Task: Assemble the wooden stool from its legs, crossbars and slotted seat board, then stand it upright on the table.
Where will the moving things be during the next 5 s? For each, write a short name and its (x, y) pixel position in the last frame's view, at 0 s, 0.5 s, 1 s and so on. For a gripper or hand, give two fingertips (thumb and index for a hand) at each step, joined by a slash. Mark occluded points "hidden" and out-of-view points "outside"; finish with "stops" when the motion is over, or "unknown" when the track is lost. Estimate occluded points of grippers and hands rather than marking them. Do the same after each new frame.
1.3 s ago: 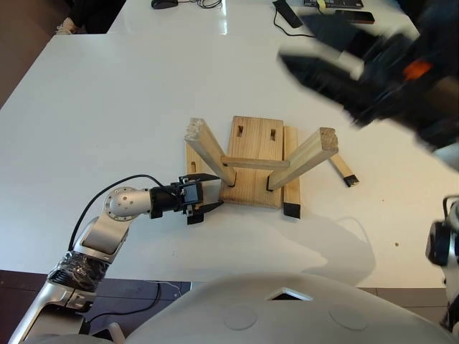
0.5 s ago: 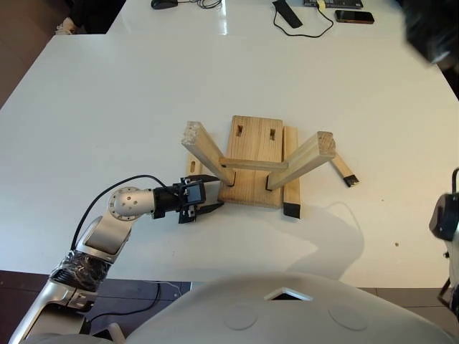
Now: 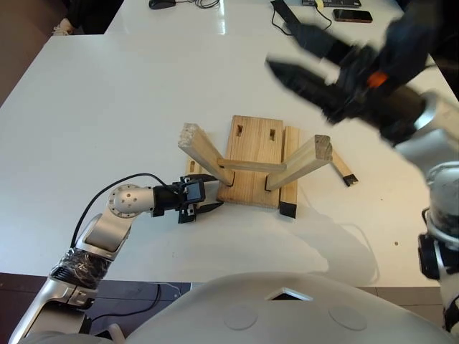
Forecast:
wooden seat board with two attached legs: (254, 161) (254, 161) (254, 161) (255, 161) (255, 160) (252, 160) (250, 159) (249, 159) (266, 156) (279, 161) (272, 183)
slotted wooden leg with black tip: (191, 173) (191, 174) (191, 175) (191, 175) (190, 173) (188, 172) (187, 172) (185, 171) stops
slotted wooden leg with black tip: (290, 172) (290, 172) (290, 172) (290, 172) (291, 172) (298, 172) (319, 170) (335, 171) (339, 172) stops
short wooden crossbar with black ends: (340, 166) (340, 166) (340, 166) (340, 166) (339, 165) (337, 164) (340, 164) (350, 164) (354, 163) stops
left gripper: (219, 178)/(224, 203) (219, 180)/(224, 204) (220, 181)/(224, 205) (219, 181)/(224, 205) (214, 176)/(219, 199) (206, 169)/(211, 192) (198, 164)/(204, 186) (205, 168)/(210, 191) (225, 190)/(227, 215) (227, 160)/(232, 182) (217, 140)/(222, 160)
right gripper: (287, 24)/(265, 59) (282, 34)/(262, 69) (277, 45)/(258, 79) (273, 53)/(255, 87) outside outside (321, 154)/(311, 174) (308, 134)/(308, 162) (286, 112)/(282, 136) (297, 120)/(298, 141) (303, 127)/(303, 150)
human hand on the left: (54, 28)/(54, 34) (55, 28)/(54, 34) (56, 28)/(55, 34) (56, 28)/(56, 34) (58, 28)/(57, 34) (60, 32)/(59, 37) (63, 37)/(62, 42) (60, 35)/(58, 40) (57, 28)/(55, 34) stops

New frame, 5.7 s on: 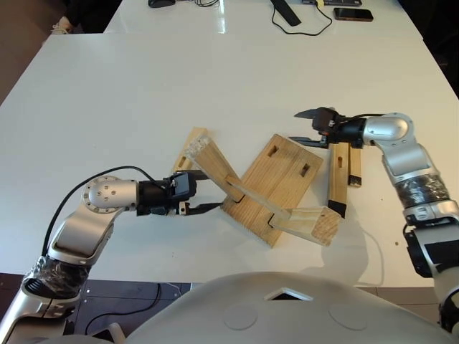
wooden seat board with two attached legs: (267, 194) (276, 175) (271, 164) (270, 158) (270, 157) (264, 157) (259, 158) (257, 158) stops
slotted wooden leg with black tip: (339, 173) (342, 173) (344, 174) stops
left gripper: (217, 176)/(223, 204) (242, 181)/(244, 206) (216, 133)/(225, 154) (218, 151)/(224, 175) (229, 185)/(230, 212) (225, 173)/(228, 198) (221, 162)/(225, 185) (221, 118)/(230, 134) (222, 52)/(240, 60) (225, 0)/(249, 1) (230, 2)/(254, 4)
right gripper: (294, 115)/(288, 138) (288, 118)/(288, 140) (302, 129)/(295, 150) (310, 121)/(301, 141) (309, 117)/(301, 136) (301, 135)/(294, 154) (292, 153)/(287, 173) (297, 120)/(288, 135) (311, 53)/(295, 61) (321, 0)/(299, 3) (313, 1)/(287, 8)
human hand on the left: (53, 27)/(52, 32) (60, 26)/(60, 32) (52, 28)/(51, 34) (52, 27)/(51, 34) (57, 26)/(56, 32) (60, 27)/(58, 33) (63, 27)/(61, 33) (64, 27)/(62, 33) (64, 26)/(61, 32) (63, 26)/(60, 32) (58, 27)/(56, 34)

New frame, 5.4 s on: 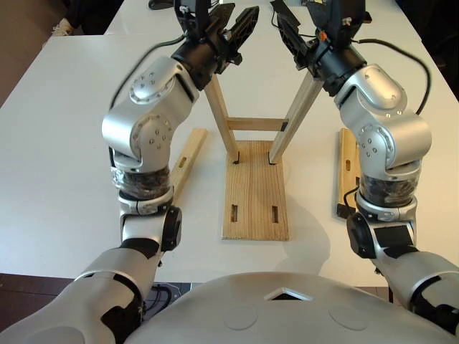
wooden seat board with two attached legs: (256, 162) (255, 168) (255, 168) (255, 169) (256, 169) (254, 144) (257, 129) (258, 127) (263, 125) stops
left gripper: (235, 4)/(259, 6) (234, 1)/(257, 1) (233, 11)/(256, 16) (227, 3)/(261, 4) (194, 130)/(208, 145) (208, 169)/(216, 184) (214, 153)/(222, 168) (201, 155)/(211, 169) (219, 167)/(228, 181) (224, 169)/(232, 184) (222, 167)/(231, 183)
right gripper: (307, 2)/(277, 12) (305, 6)/(276, 16) (311, 12)/(282, 22) (335, 3)/(298, 5) (312, 132)/(297, 150) (296, 171)/(283, 185) (305, 153)/(290, 166) (375, 159)/(353, 164) (363, 167)/(342, 169) (392, 158)/(368, 158) (369, 173)/(347, 173)

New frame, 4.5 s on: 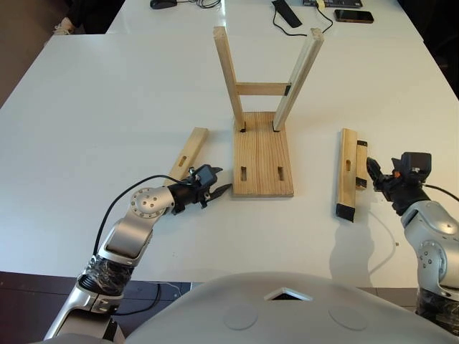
short wooden crossbar with black ends: (361, 164) (362, 166) (351, 115) (339, 65) (306, 38) (262, 73) (254, 116) (250, 119) (214, 115) (161, 120) (142, 169)
left gripper: (224, 169)/(232, 184) (222, 167)/(231, 183) (232, 138)/(242, 154) (242, 109)/(253, 126) (259, 84)/(271, 105) (277, 77)/(287, 105) (277, 91)/(281, 119) (271, 111)/(274, 130) (229, 112)/(231, 128) (171, 117)/(172, 131) (154, 168)/(152, 180)
right gripper: (392, 158)/(368, 158) (369, 173)/(347, 173) (364, 133)/(343, 137) (358, 94)/(339, 101) (333, 78)/(319, 91) (297, 106)/(289, 125) (289, 131)/(283, 151) (286, 133)/(281, 154) (288, 141)/(282, 161) (293, 153)/(283, 170) (292, 158)/(281, 176)

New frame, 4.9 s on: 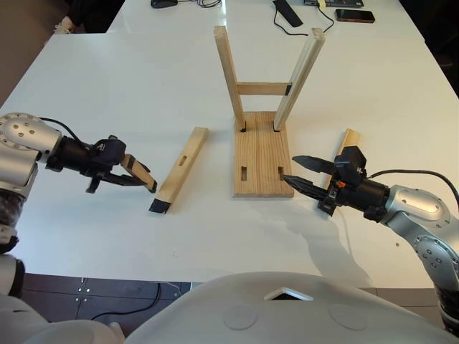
slotted wooden leg with black tip: (179, 169) (181, 171) (184, 172) (181, 173) (179, 175) (178, 178) (177, 181) (178, 178) (179, 175) (180, 173) (182, 172)
short wooden crossbar with black ends: (139, 173) (156, 156) (173, 138) (167, 145) (166, 150) (167, 153) (168, 157) (167, 155) (165, 153) stops
left gripper: (151, 171)/(148, 183) (166, 154)/(165, 166) (182, 136)/(181, 149) (177, 143)/(175, 156) (176, 148)/(174, 160) (176, 152)/(175, 164) (176, 156)/(176, 168) (176, 126)/(179, 140) (175, 95)/(181, 112) (176, 75)/(185, 92) (184, 97)/(194, 110)
right gripper: (292, 158)/(281, 176) (291, 159)/(281, 176) (290, 159)/(281, 177) (290, 160)/(281, 178) (290, 162)/(280, 180) (290, 165)/(280, 183) (290, 168)/(280, 186) (291, 166)/(282, 184) (293, 164)/(283, 182) stops
human hand on the left: (56, 27)/(55, 33) (55, 27)/(54, 33) (54, 27)/(53, 33) (54, 27)/(53, 33) (56, 30)/(55, 36) (59, 34)/(58, 40) (62, 38)/(61, 44) (60, 34)/(58, 40) (57, 30)/(56, 37) (56, 28)/(55, 34) (62, 32)/(61, 37)

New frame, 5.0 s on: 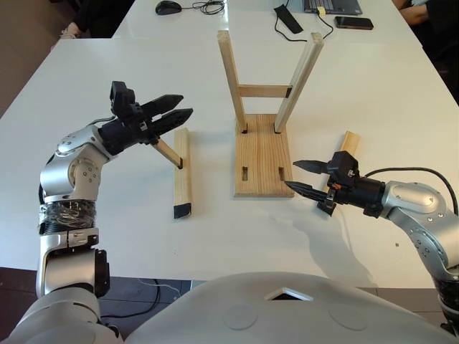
slotted wooden leg with black tip: (182, 172) (183, 170) (183, 168) (183, 166) (182, 165) (176, 136) (193, 91) (252, 75) (259, 88) (265, 105) (268, 119)
short wooden crossbar with black ends: (166, 150) (174, 148) (179, 145) (177, 143) (176, 141) (153, 110) (133, 70) (159, 76) (166, 82) (172, 89) (181, 100)
left gripper: (184, 97)/(194, 110) (179, 156)/(184, 175) (167, 187)/(169, 210) (160, 159)/(168, 179) (170, 161)/(181, 178) (165, 135)/(179, 148) (173, 106)/(188, 123) (224, 118)/(235, 140) (227, 124)/(237, 148) (231, 130)/(239, 156) (232, 140)/(241, 166)
right gripper: (293, 163)/(284, 181) (293, 165)/(284, 183) (294, 167)/(284, 184) (295, 167)/(284, 185) (294, 167)/(283, 185) (300, 147)/(288, 165) (299, 104)/(287, 126) (268, 68)/(262, 100) (260, 90)/(251, 126) (252, 111)/(242, 149) (244, 115)/(241, 149)
human hand on the left: (62, 32)/(61, 37) (60, 29)/(58, 35) (57, 27)/(56, 33) (57, 27)/(55, 33) (55, 28)/(54, 33) (53, 28)/(52, 34) (52, 28)/(51, 34) (56, 26)/(54, 32) (59, 26)/(58, 32) (63, 27)/(62, 32) (71, 26)/(68, 32)

